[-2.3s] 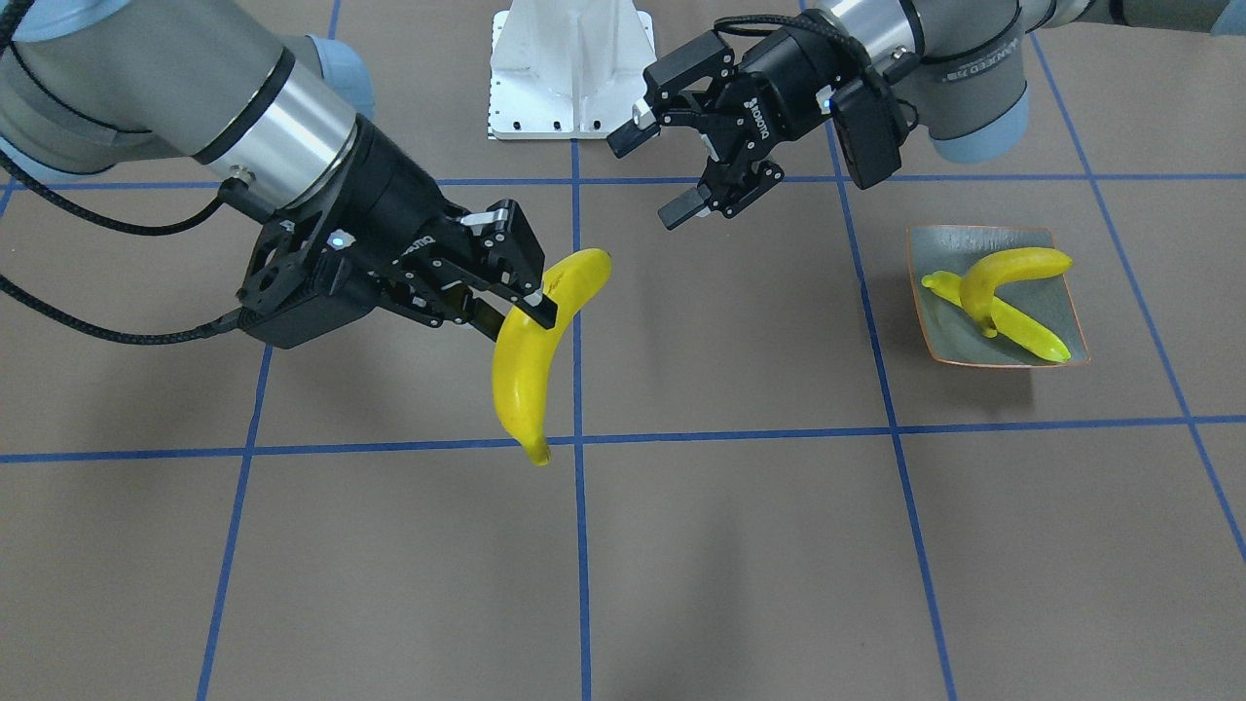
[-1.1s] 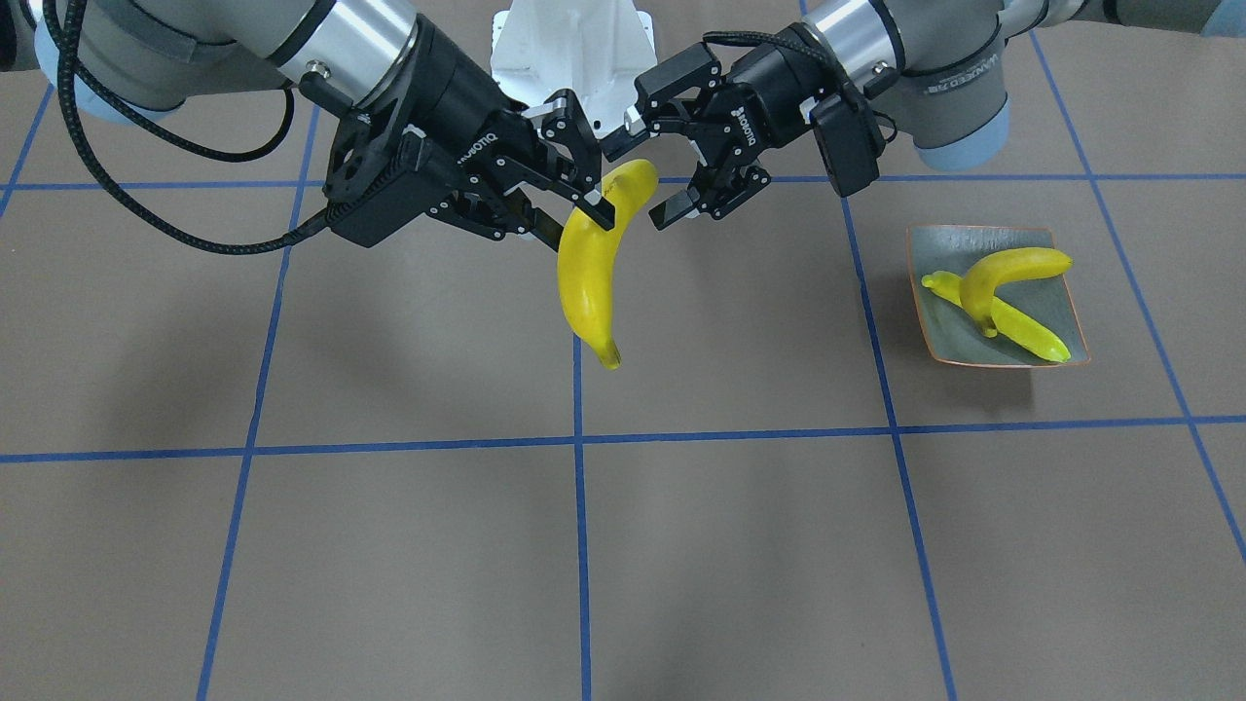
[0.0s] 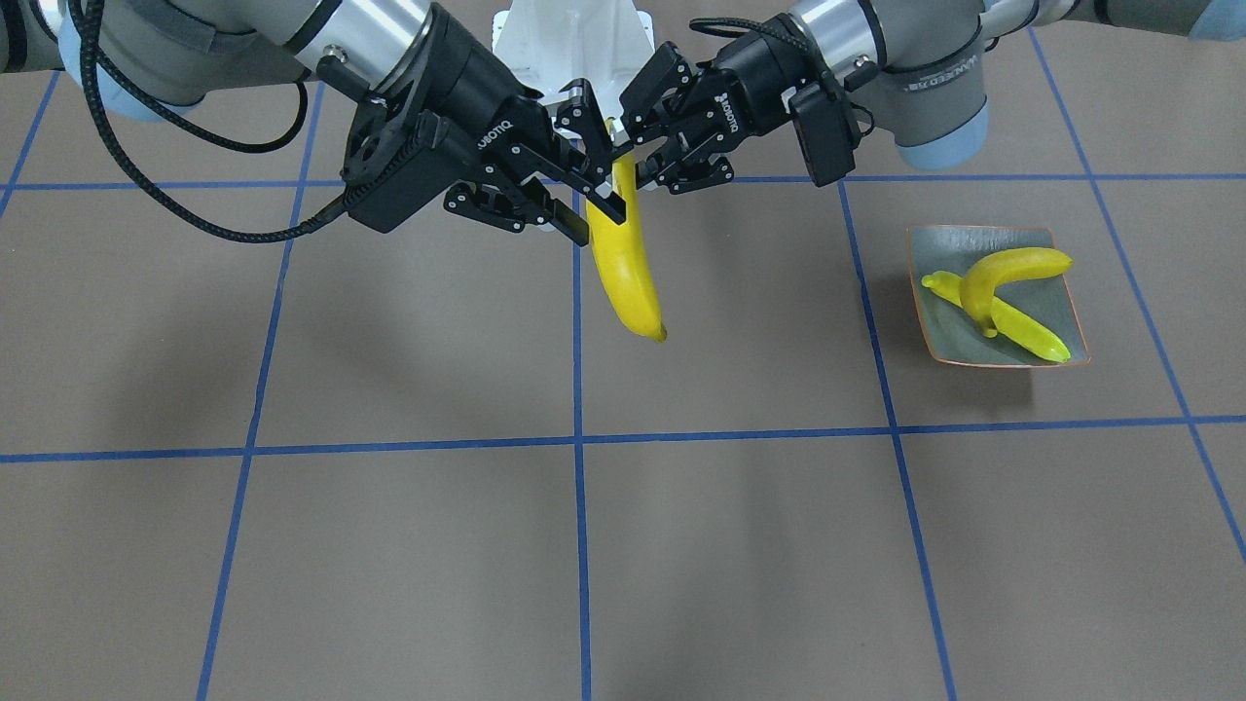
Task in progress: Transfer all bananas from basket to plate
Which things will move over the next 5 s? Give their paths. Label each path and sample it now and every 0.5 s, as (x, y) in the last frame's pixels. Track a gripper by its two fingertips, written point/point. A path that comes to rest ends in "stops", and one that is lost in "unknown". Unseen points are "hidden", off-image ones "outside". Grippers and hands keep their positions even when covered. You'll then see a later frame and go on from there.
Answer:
large yellow banana: (621, 247) (719, 249) (817, 251) (915, 253) (998, 250) (1008, 265) (997, 278) (993, 276) (990, 275) (1007, 277) (1024, 280)
slender greenish-yellow banana: (1001, 317) (1001, 317) (1001, 317) (1001, 317) (1001, 317) (1001, 317) (1004, 319) (1014, 324) (1024, 329) stops
robot's left gripper: (612, 189)/(594, 162) (653, 209)/(636, 186) (810, 239)/(791, 219) (914, 226)/(893, 206) (1015, 228)/(992, 209) (1045, 248)/(1023, 231) (1016, 263)/(996, 245) (1008, 257)/(989, 240) (1015, 261)/(996, 243) (1016, 265)/(996, 247) (1021, 268)/(976, 226)
robot's right gripper: (623, 213)/(593, 233) (615, 201)/(533, 258) (457, 311)/(377, 354) (319, 376)/(234, 412) (180, 413)/(83, 448) (148, 415)/(50, 449) (139, 417)/(42, 449) stops

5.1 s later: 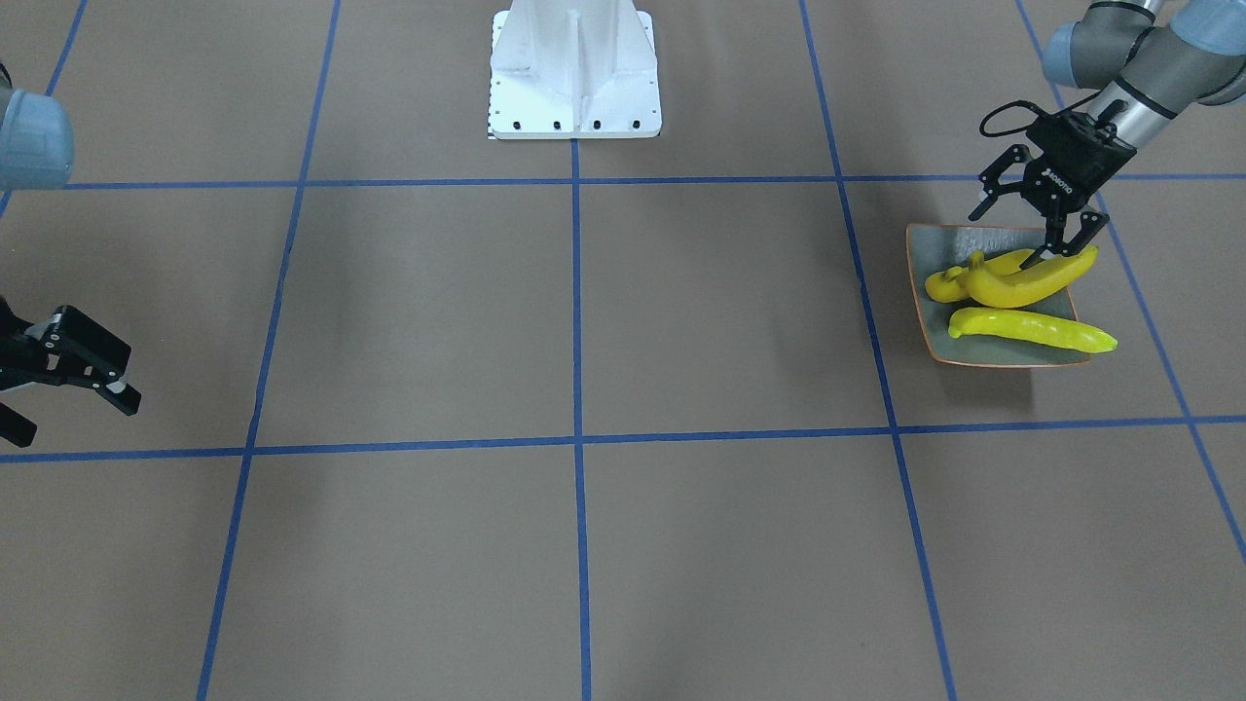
robot's left gripper: (1015, 264)/(968, 218) (971, 229)/(924, 179) stops
robot's right gripper: (137, 414)/(40, 445) (65, 393)/outside outside outside outside outside outside outside outside outside outside

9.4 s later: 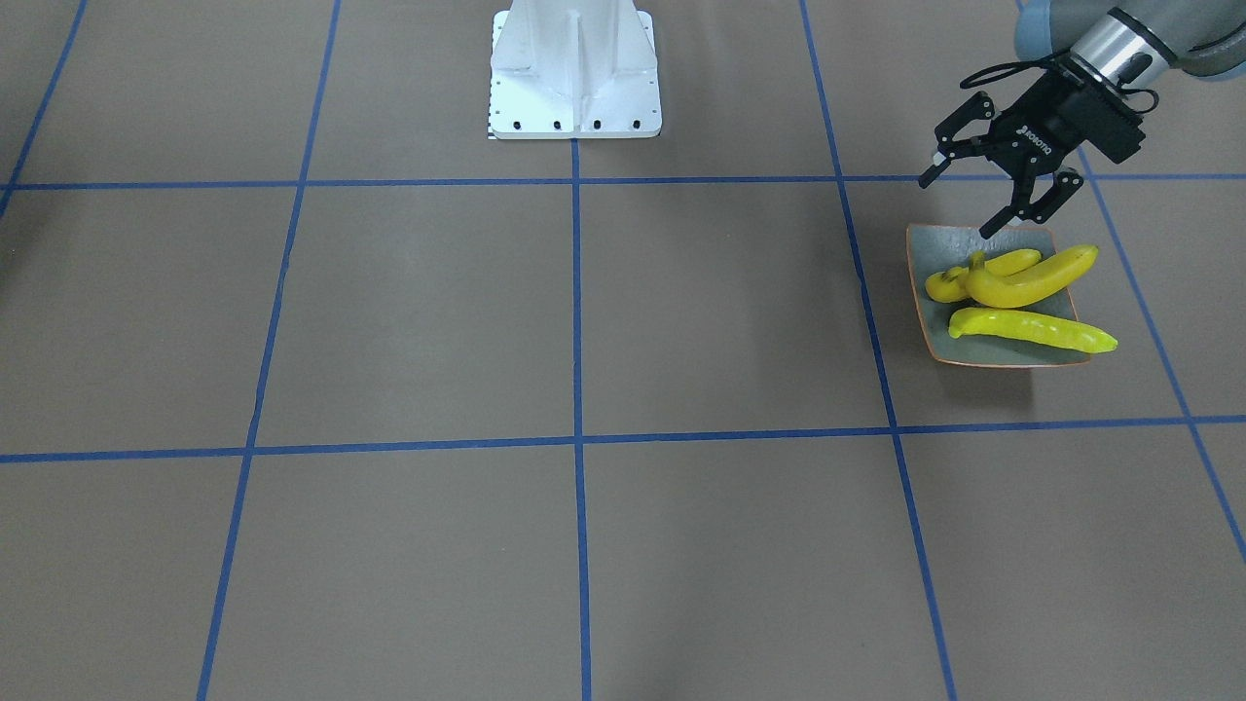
hooked yellow banana: hidden hidden hidden (241, 399) (348, 355) (472, 291) (534, 237) (596, 184) (620, 162) (622, 160) (706, 175)
robot's left gripper: (980, 234)/(923, 188) (982, 237)/(925, 191) (981, 238)/(924, 193) (947, 239)/(893, 192) (862, 228)/(811, 166) (801, 224)/(750, 152) (740, 207)/(690, 129) (695, 188)/(649, 110) (665, 169)/(626, 100) (644, 146)/(624, 111) (707, 160)/(688, 129)
robot's right gripper: outside outside outside (109, 456)/(60, 469) (352, 386)/(310, 404) (498, 289)/(460, 315) (587, 212)/(553, 244) (627, 175)/(593, 211) (634, 168)/(601, 204) (640, 164)/(596, 211) (606, 183)/(528, 252)

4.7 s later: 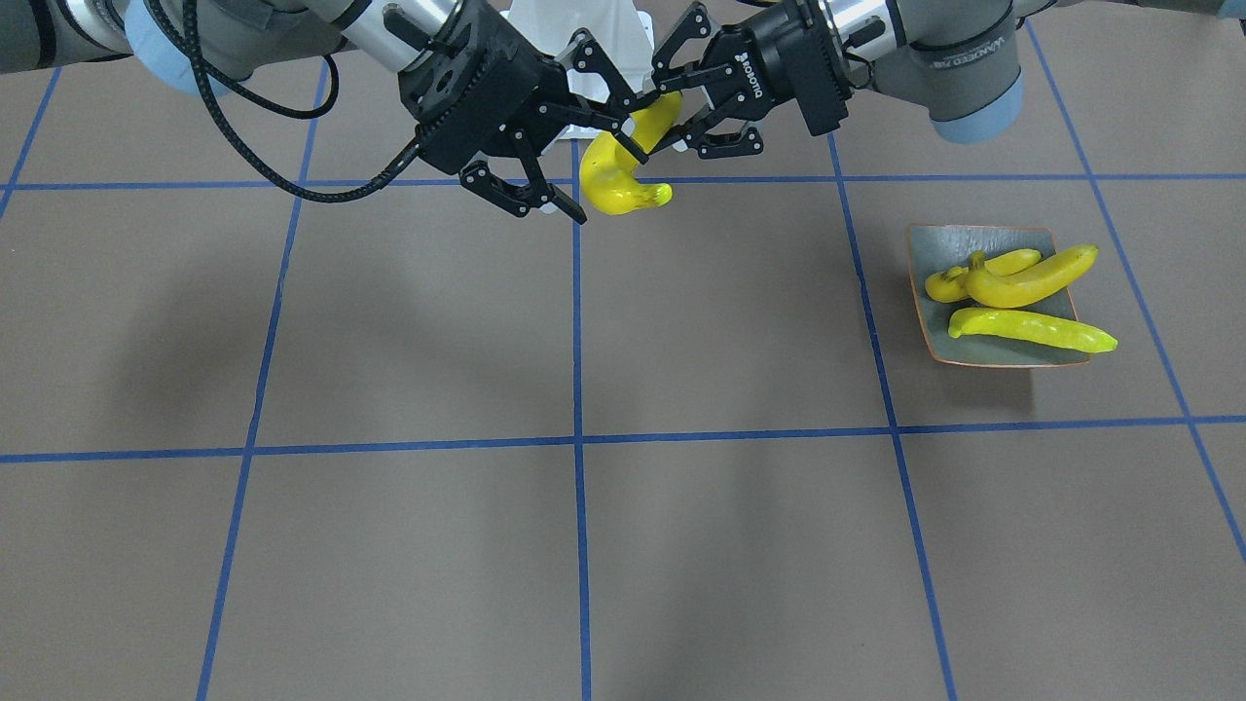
hooked yellow banana: (623, 160) (753, 184) (882, 208) (969, 211) (990, 201) (981, 223) (971, 244) (964, 261) stops
robot's left gripper: (650, 149)/(630, 114) (763, 170)/(744, 143) (938, 210)/(918, 185) (987, 217)/(968, 192) (1013, 205)/(997, 181) (1010, 230)/(993, 208) (996, 262)/(979, 239) (1011, 276)/(976, 229) (1115, 292)/(1060, 240) outside/(1198, 257) outside
robot's right gripper: (642, 154)/(575, 221) (557, 224)/(478, 287) (404, 325)/(321, 372) (247, 382)/(156, 423) (190, 399)/(94, 440) (108, 411)/(6, 453) (38, 425)/outside (19, 426)/outside outside outside outside

